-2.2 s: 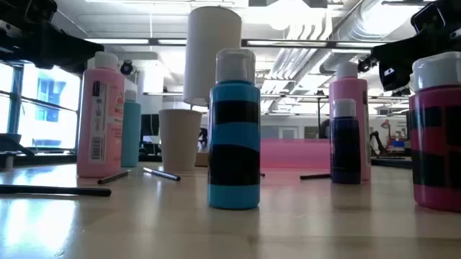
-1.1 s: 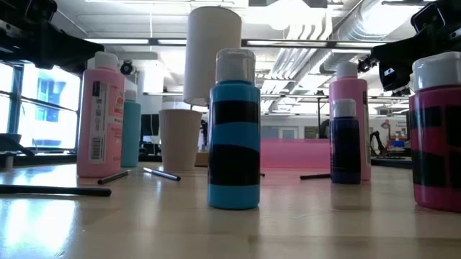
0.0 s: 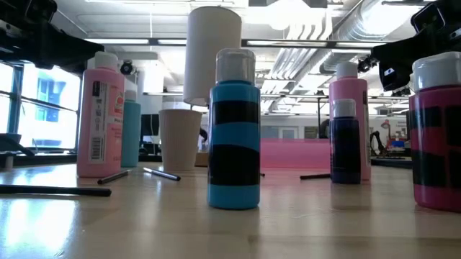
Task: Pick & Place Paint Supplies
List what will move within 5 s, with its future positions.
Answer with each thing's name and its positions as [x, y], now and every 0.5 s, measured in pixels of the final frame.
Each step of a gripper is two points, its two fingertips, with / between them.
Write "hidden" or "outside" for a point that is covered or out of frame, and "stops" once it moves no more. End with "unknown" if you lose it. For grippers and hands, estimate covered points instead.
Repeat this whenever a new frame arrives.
robot's left gripper: [100, 53]/[100, 53] [100, 53]/[100, 53] [100, 44]/[100, 44] [99, 44]/[99, 44] [99, 43]/[99, 43] [99, 42]/[99, 42] [106, 52]/[106, 52] [108, 54]/[108, 54] [108, 54]/[108, 54] [108, 53]/[108, 53] [108, 33]/[108, 33]
robot's right gripper: [372, 52]/[372, 52] [372, 52]/[372, 52] [372, 52]/[372, 53] [372, 52]/[372, 52] [369, 49]/[369, 49] [379, 41]/[379, 41] [377, 31]/[377, 31] [377, 33]/[377, 34] [374, 35]/[374, 36] [368, 39]/[368, 39] [370, 28]/[369, 28]

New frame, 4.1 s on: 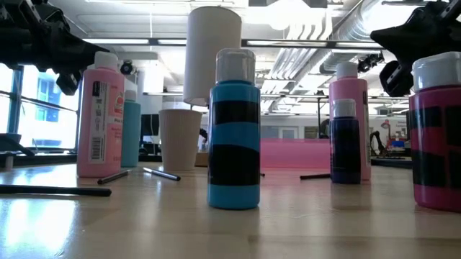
robot's left gripper: [108, 54]/[108, 54] [108, 50]/[108, 50] [108, 25]/[108, 25] [107, 8]/[107, 8] outside outside outside outside stops
robot's right gripper: [371, 37]/[371, 37] [368, 39]/[368, 39] [370, 26]/[370, 26] [359, 6]/[359, 6] outside outside outside [334, 3]/[334, 3] [340, 34]/[340, 35] stops

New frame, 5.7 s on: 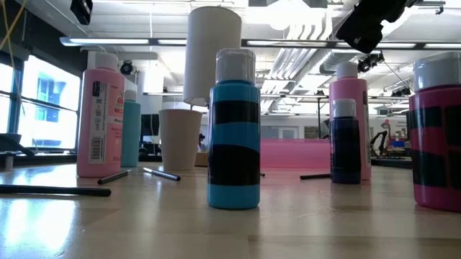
pink paint bottle: [349, 123] [349, 123] [349, 123] [349, 123] [349, 123] [347, 123] [347, 122] [348, 122] [349, 122] [342, 98] [326, 67]
black paintbrush: [325, 176] [325, 176] [325, 176] [325, 176] [325, 176] [323, 176] [313, 174] [303, 173] [295, 172] [289, 171] [291, 171]
robot's right gripper: [337, 35]/[336, 37] [340, 27]/[331, 46] [340, 19]/[329, 42] [341, 19]/[330, 43] [351, 49]/[337, 67] [345, 73]/[332, 85] [343, 73]/[335, 82] [342, 74]/[336, 81] [343, 72]/[337, 79] [336, 54]/[334, 60] [323, 32]/[324, 38]

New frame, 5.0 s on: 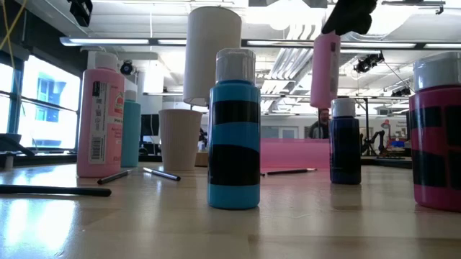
pink paint bottle: [326, 67] [308, 81] [304, 99] [307, 112] [311, 126] [313, 129] [312, 133] stops
robot's left gripper: outside outside outside stops
robot's right gripper: [323, 32]/[324, 38] [303, 52]/[307, 55] [300, 75]/[305, 77] [299, 97]/[305, 98] [303, 108]/[309, 109] [307, 110]/[313, 110] [305, 115]/[311, 116] [306, 115]/[313, 116] [309, 109]/[319, 109] [317, 73]/[327, 76] outside/[335, 14]

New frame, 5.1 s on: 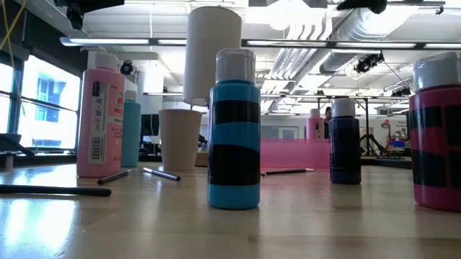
robot's left gripper: [125, 1]/[125, 1] [125, 1]/[125, 1] [125, 1]/[125, 1] [125, 1]/[125, 1] outside outside [124, 0]/[124, 0] [120, 16]/[120, 16] stops
robot's right gripper: outside/[337, 7] outside outside outside outside outside outside outside outside stops

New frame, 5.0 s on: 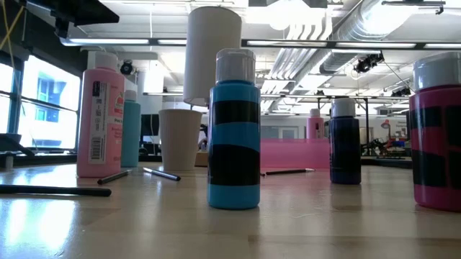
robot's left gripper: [120, 19]/[120, 19] [122, 9]/[122, 9] [122, 7]/[122, 7] [122, 12]/[122, 12] [114, 47]/[117, 41] [105, 65]/[109, 58] [106, 71]/[110, 65] [113, 78]/[119, 74] [145, 61]/[147, 56] [147, 62]/[147, 57] [129, 69]/[132, 65]

